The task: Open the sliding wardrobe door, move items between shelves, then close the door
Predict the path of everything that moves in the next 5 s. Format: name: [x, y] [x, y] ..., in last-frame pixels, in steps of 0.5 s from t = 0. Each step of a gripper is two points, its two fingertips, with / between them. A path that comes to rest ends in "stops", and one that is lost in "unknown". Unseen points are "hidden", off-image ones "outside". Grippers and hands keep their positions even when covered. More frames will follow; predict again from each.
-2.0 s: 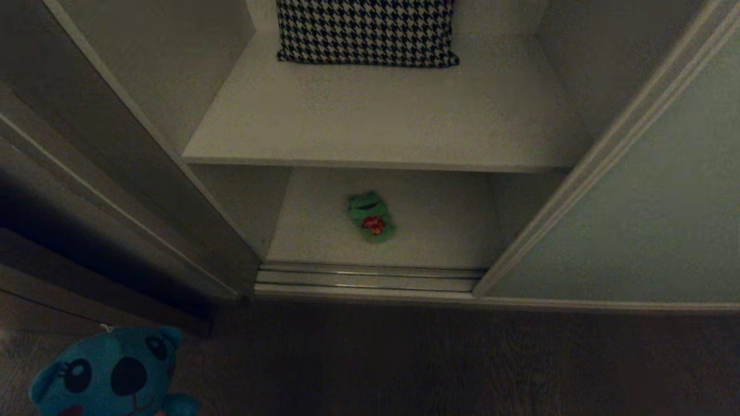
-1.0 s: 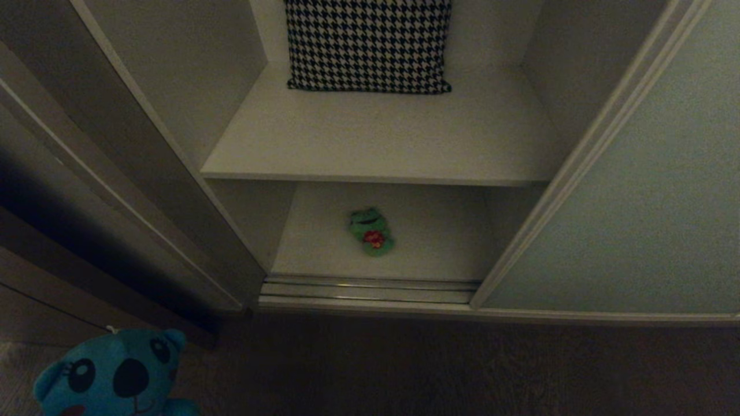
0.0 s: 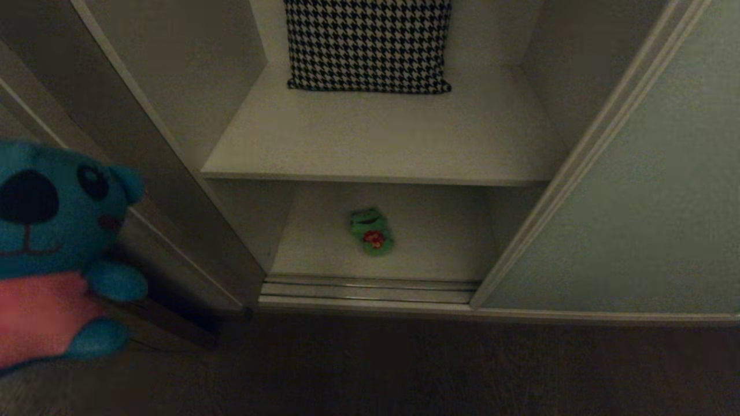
blue plush bear with pink belly: [58, 254] [152, 120] [245, 68] [284, 86] [292, 98] [289, 104] [285, 107] stops
robot's left gripper: outside [55, 80]/[58, 80] [207, 67]/[208, 67] [262, 99]/[264, 98] [267, 96]/[268, 96] [255, 95]/[275, 94] [231, 80]/[264, 77] [184, 70]/[185, 69] [61, 300]/[63, 300] outside outside

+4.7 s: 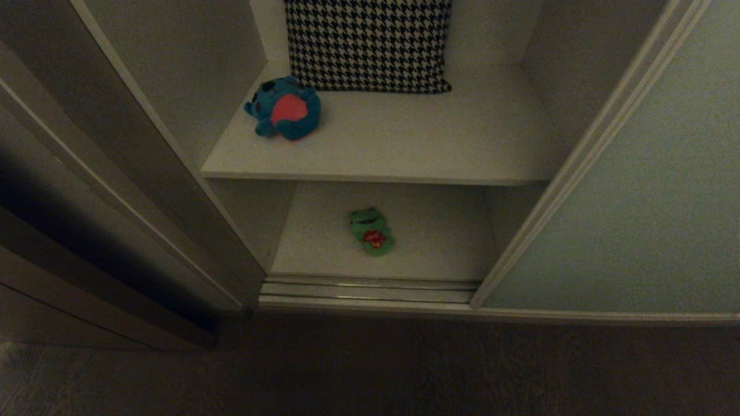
blue plush bear with pink belly: [284, 107] [284, 107] [276, 90] [258, 56] [233, 24] [198, 6] hidden hidden hidden hidden hidden
green plush frog with red shirt: [371, 231] [371, 231] [371, 220] [370, 201] [369, 180] [368, 157] [366, 135] stops
robot's left gripper: outside outside outside outside outside outside outside outside outside [118, 404]/[120, 405] [226, 301]/[226, 301]

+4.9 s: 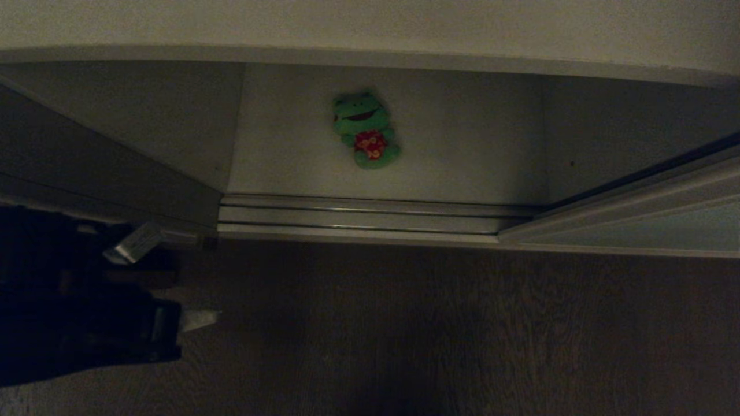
robot's left gripper: [213, 315]/[214, 315] [293, 231]/[293, 231] [328, 205]/[328, 205] [330, 181]/[353, 169] [345, 172]/[377, 160] [343, 164]/[379, 156] [348, 163]/[387, 157] [351, 159]/[385, 158] [368, 163]/[368, 163] [363, 151]/[364, 151] [347, 150]/[347, 150]

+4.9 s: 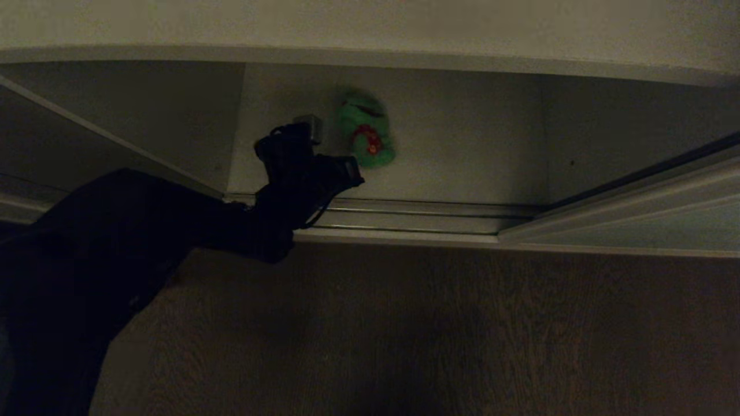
green plush frog with red shirt: [367, 128] [363, 132] [359, 137] [356, 140] [356, 140] [356, 140] [356, 140] [355, 137] [342, 119] [316, 122] [238, 199]
robot's left gripper: [353, 155]/[353, 155] [319, 159]/[319, 158] [311, 178]/[312, 178] [322, 186]/[348, 183] [332, 175]/[368, 172] [330, 165]/[370, 161] [332, 164]/[370, 160] [349, 161]/[353, 161] [338, 144]/[341, 143] [307, 145]/[311, 145] [215, 224]/[220, 224]

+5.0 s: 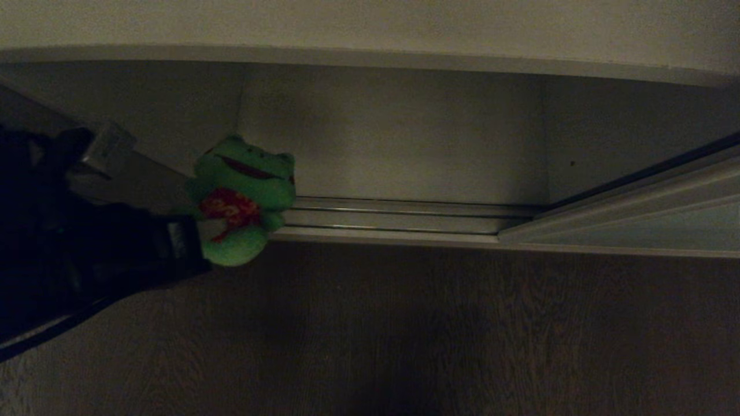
green plush frog with red shirt: [238, 199] [113, 296] [72, 352] [73, 370] [81, 370] stops
robot's left gripper: [215, 224]/[220, 224] [71, 339]/[77, 339] outside outside outside stops

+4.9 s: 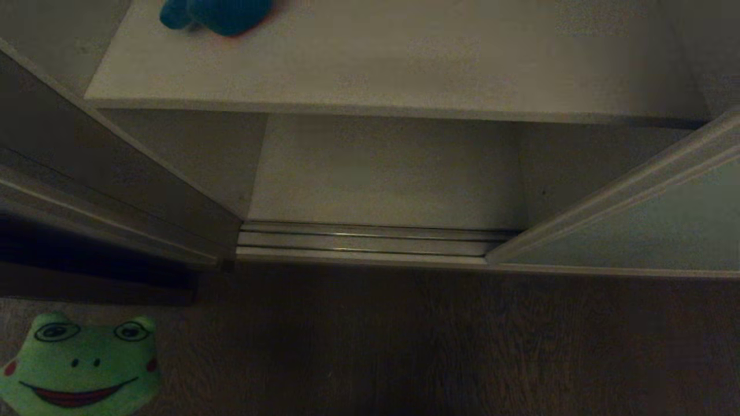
blue plush bear with pink belly: [220, 14] [245, 35] [268, 71] [280, 98] [283, 105] stops
green plush frog with red shirt: [81, 370] [81, 370] [81, 370] [79, 369] [79, 369] [77, 367] [54, 328] [84, 175] [253, 56] [332, 96] [356, 105]
robot's left gripper: outside outside outside outside outside outside outside [24, 228]/[30, 230] [242, 80]/[247, 80] [326, 116]/[329, 116] [349, 124]/[352, 124]

